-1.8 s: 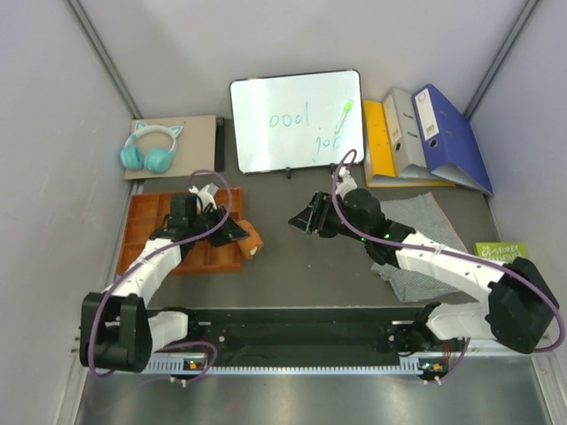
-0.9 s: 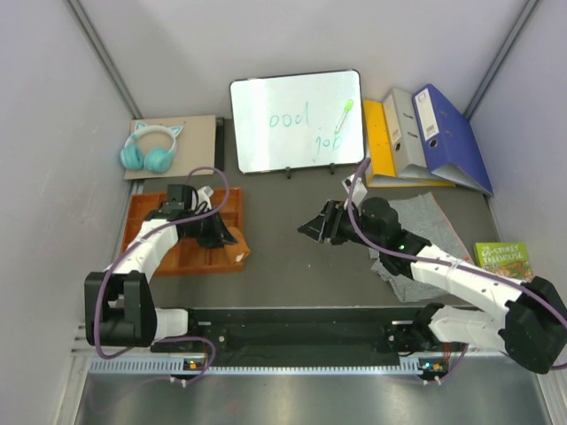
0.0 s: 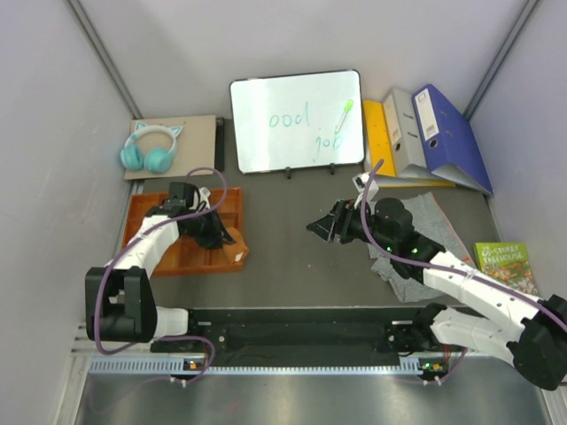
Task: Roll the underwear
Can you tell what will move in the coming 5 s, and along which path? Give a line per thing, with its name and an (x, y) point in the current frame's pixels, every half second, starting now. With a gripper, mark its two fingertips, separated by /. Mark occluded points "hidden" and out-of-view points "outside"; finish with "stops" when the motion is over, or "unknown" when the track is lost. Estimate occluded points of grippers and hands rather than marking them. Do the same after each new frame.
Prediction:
orange rolled underwear: (234, 245) (233, 246) (231, 246) (229, 248) (226, 252) (222, 252) (216, 250) stops
robot's left gripper: (228, 245)/(232, 243) (226, 246)/(230, 244) (225, 247)/(229, 245) (224, 249)/(228, 247) (217, 255)/(222, 253) (217, 255)/(223, 251) (199, 247)/(213, 238) (204, 241)/(208, 239) (208, 249)/(213, 246) (195, 210)/(222, 198) (207, 209)/(233, 200)
robot's right gripper: (308, 225)/(321, 223) (311, 224)/(324, 222) (312, 224)/(325, 221) (312, 224)/(326, 221) (313, 224)/(326, 221) (314, 224)/(327, 221) (316, 225)/(330, 222) (318, 227)/(331, 224) (321, 229)/(336, 227) (343, 219)/(364, 220) (350, 192)/(370, 195)

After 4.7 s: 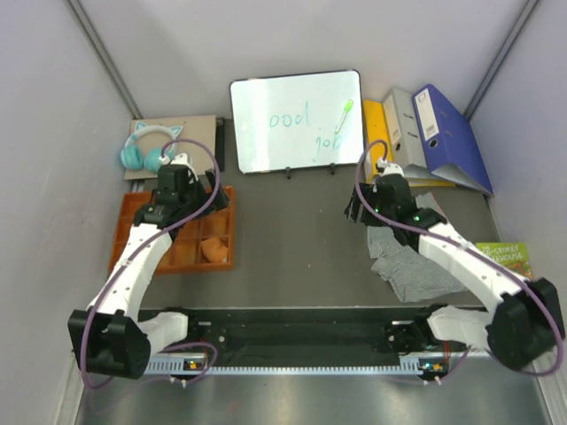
grey striped underwear: (420, 249) (419, 248) (418, 248) (417, 247) (389, 251) (355, 256) (322, 260) stops
robot's left gripper: (200, 210)/(227, 199) (209, 209)/(235, 201) (208, 210)/(234, 201) (204, 211)/(230, 201) (200, 212)/(225, 201) (197, 215)/(222, 203) (221, 219)/(244, 210) (255, 233)/(279, 226) (266, 232)/(288, 224) (268, 226)/(291, 220) (264, 228)/(283, 224)
robot's right gripper: (347, 211)/(369, 213) (348, 187)/(367, 190) (355, 195)/(372, 198) (364, 201)/(365, 201) (346, 204)/(346, 204) (267, 257)/(267, 257) (267, 277)/(282, 270) (333, 254)/(351, 256) (348, 253)/(365, 257) (368, 255)/(387, 262) (362, 249)/(379, 253)

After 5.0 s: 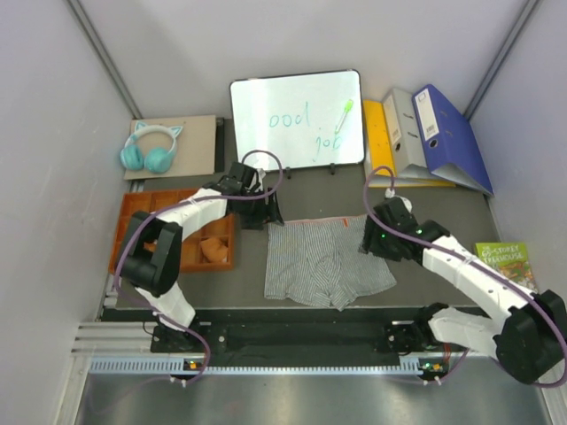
grey striped underwear: (324, 260) (324, 260) (324, 260) (324, 260) (324, 261) (325, 262) (326, 264) (320, 259) (322, 256) (329, 255) (335, 254)
robot's left gripper: (264, 228)/(283, 224) (262, 230)/(276, 227) (274, 226)/(274, 226) (275, 226)/(275, 226) (276, 227)/(276, 227) (275, 228)/(275, 228) (267, 234)/(267, 234) (255, 222)/(255, 222) (275, 213)/(275, 213) (305, 210)/(305, 210) (316, 207)/(316, 207)
robot's right gripper: (361, 249)/(379, 253) (330, 266)/(347, 266) (271, 277)/(286, 273) (254, 288)/(265, 285) (259, 290)/(267, 287) (265, 290)/(265, 290) (268, 291)/(268, 291) (277, 284)/(277, 284) (326, 258)/(326, 258) (358, 258)/(358, 258) (371, 257)/(371, 257)

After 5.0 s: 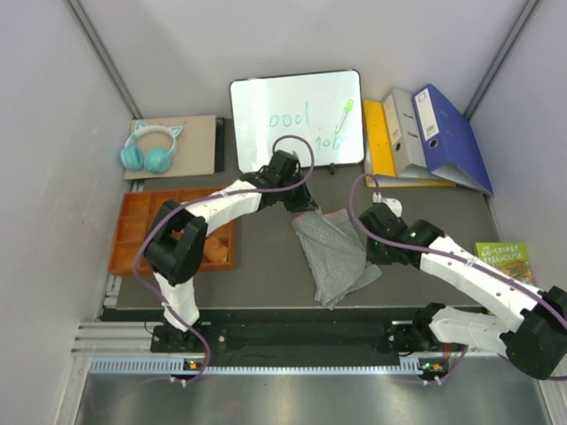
grey striped underwear: (335, 254) (336, 254) (336, 255) (337, 255) (337, 255) (335, 255) (335, 255) (333, 256) (331, 251) (323, 224) (317, 210)
robot's left gripper: (316, 207)/(316, 207) (321, 211)/(321, 211) (333, 207)/(333, 207) (337, 212)/(337, 212) (332, 212)/(353, 205) (316, 207)/(339, 203) (311, 212)/(335, 209) (302, 227)/(324, 224) (295, 243)/(308, 240) (282, 260)/(300, 255) (275, 209)/(300, 203)
robot's right gripper: (372, 257)/(372, 257) (372, 261)/(372, 261) (374, 265)/(374, 265) (377, 270)/(377, 270) (368, 271)/(395, 271) (359, 274)/(385, 279) (354, 273)/(378, 284) (351, 264)/(375, 276) (346, 246)/(359, 250) (332, 207)/(333, 207) (314, 178)/(336, 177)

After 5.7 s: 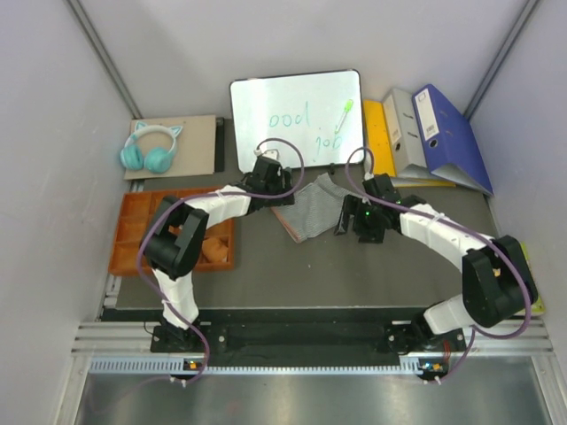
grey striped underwear: (312, 208) (309, 219) (304, 234) (299, 246) stops
robot's left gripper: (272, 200)/(293, 198) (282, 205)/(284, 205) (274, 254)/(274, 254) (260, 272)/(274, 264) (266, 275)/(282, 268) (267, 277)/(281, 270) (266, 277)/(277, 271) (270, 279)/(273, 278) (272, 278)/(272, 278) (272, 272)/(272, 272) (286, 270)/(286, 270)
robot's right gripper: (336, 233)/(358, 240) (333, 233)/(354, 240) (331, 236)/(351, 243) (322, 276)/(341, 282) (318, 279)/(329, 283) (319, 283)/(323, 284) (320, 283)/(321, 284) (320, 283)/(321, 284) (320, 283)/(321, 283) (320, 278)/(321, 278) (321, 278)/(321, 278)

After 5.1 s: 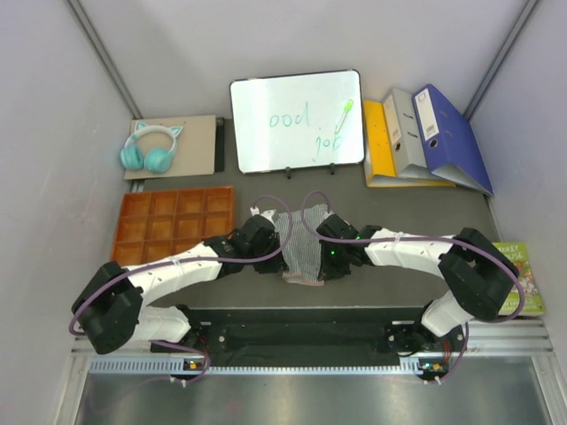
robot's left gripper: (286, 268)/(286, 268) (268, 281)/(268, 281) (267, 281)/(267, 281) (267, 279)/(267, 279) (267, 278)/(267, 278) (267, 278)/(267, 278) (274, 271)/(274, 271) (296, 272)/(296, 272) (312, 276)/(312, 276) (316, 276)/(316, 276) (312, 278)/(322, 277)
robot's right gripper: (321, 278)/(321, 278) (319, 275)/(334, 276) (295, 277)/(295, 277) (291, 285)/(292, 285) (309, 279)/(320, 280) (313, 283)/(320, 284) (317, 284)/(317, 284) (317, 284)/(317, 284) (317, 284)/(317, 284) (321, 286)/(335, 287) (324, 283)/(344, 285)

